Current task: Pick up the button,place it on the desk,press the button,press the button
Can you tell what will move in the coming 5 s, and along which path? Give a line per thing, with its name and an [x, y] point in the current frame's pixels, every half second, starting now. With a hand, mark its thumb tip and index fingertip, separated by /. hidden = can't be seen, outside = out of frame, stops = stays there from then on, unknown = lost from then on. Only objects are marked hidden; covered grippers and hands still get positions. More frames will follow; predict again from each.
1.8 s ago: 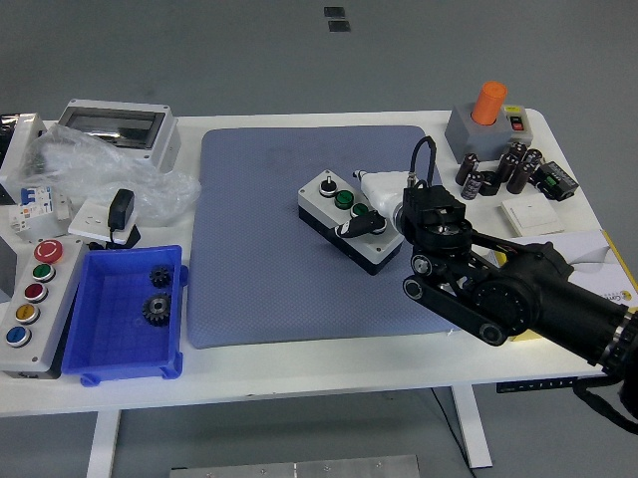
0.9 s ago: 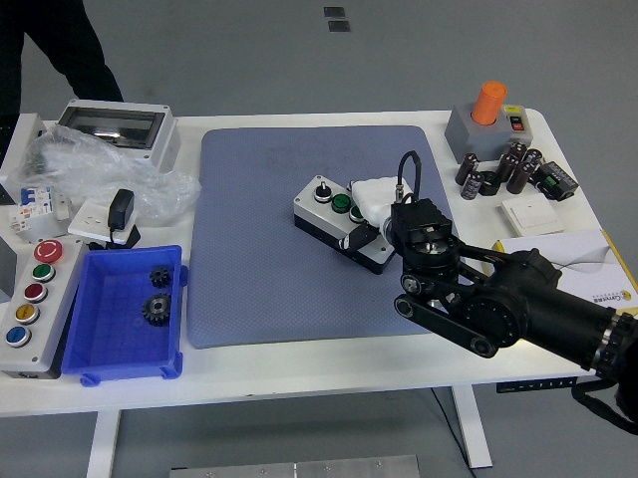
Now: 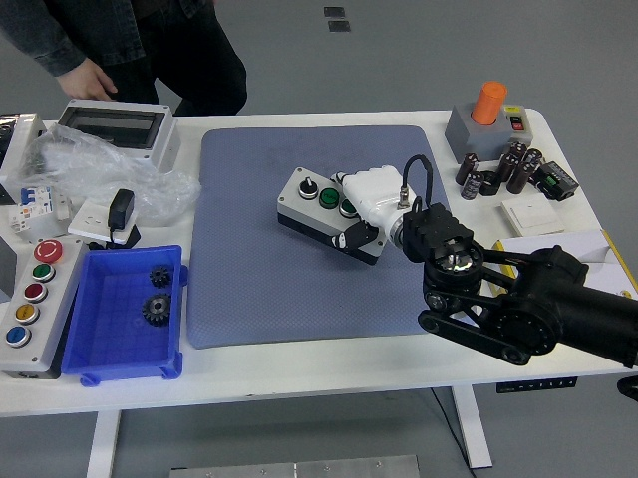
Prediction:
grey four-button control box: [334, 216] [323, 233] [324, 239] [329, 239] [329, 238] [327, 239] [330, 240] stops
white and black robot hand: [330, 242]/[332, 177] [326, 260]/[310, 198] [331, 265]/[306, 206] [336, 265]/[311, 206] [335, 264]/[311, 207] [338, 262]/[308, 207] [341, 262]/[313, 207] [342, 260]/[320, 205] [330, 261]/[323, 204] [320, 261]/[323, 204] [333, 241]/[339, 187]
human hand on the left: [116, 91]/[110, 102] [94, 85]/[83, 96] [119, 75]/[110, 87] [136, 86]/[127, 93] [136, 94]/[129, 101] [140, 91]/[139, 101] stops
human hand on the right: outside [320, 77]/[324, 84] [307, 77]/[311, 82] [299, 73]/[302, 78] [298, 69]/[300, 74] stops

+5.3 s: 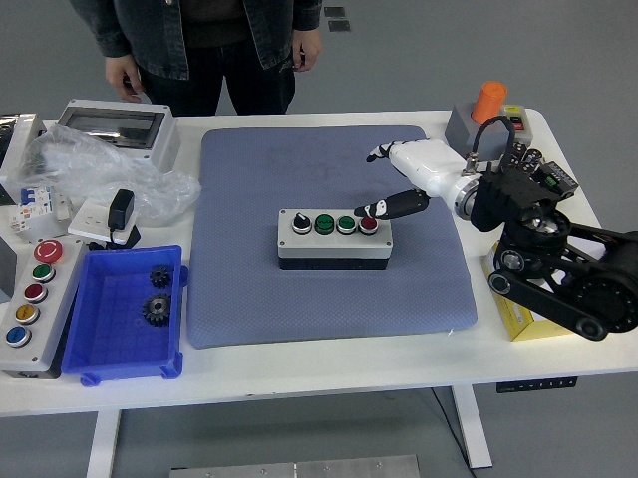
white and black robot hand: [355, 212]/[367, 159] [384, 220]/[386, 175] [377, 230]/[358, 203] [376, 246]/[351, 222] [379, 251]/[350, 225] [368, 182]/[345, 148] [364, 180]/[360, 127] [351, 185]/[369, 112] [401, 120]/[422, 57] [507, 47]/[501, 16] [571, 40]/[511, 37]
human hand on the left: [140, 92]/[139, 102] [139, 91]/[138, 101] [139, 90]/[137, 100] [138, 90]/[136, 100] [135, 17]/[138, 28] [85, 35]/[78, 46] outside outside outside outside outside
human hand on the right: [296, 66]/[298, 71] [296, 67]/[298, 72] [295, 68]/[297, 73] [295, 68]/[297, 73] [282, 78]/[291, 89] outside outside outside outside outside outside

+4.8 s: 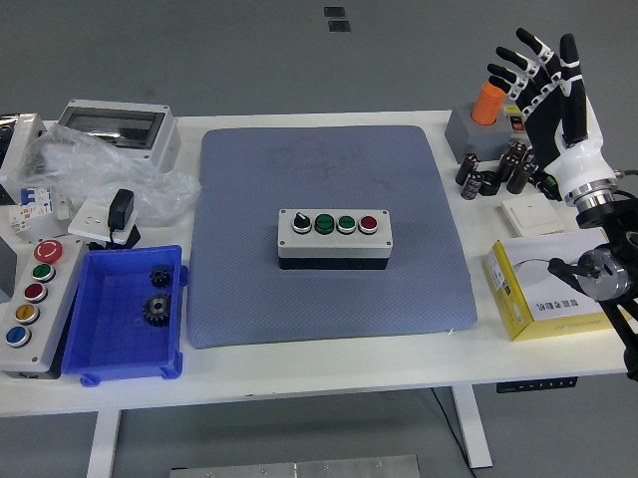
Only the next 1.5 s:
white and black robot hand: [567, 35]/[517, 31] [576, 47]/[501, 46] [584, 67]/[499, 68] [588, 88]/[509, 87]

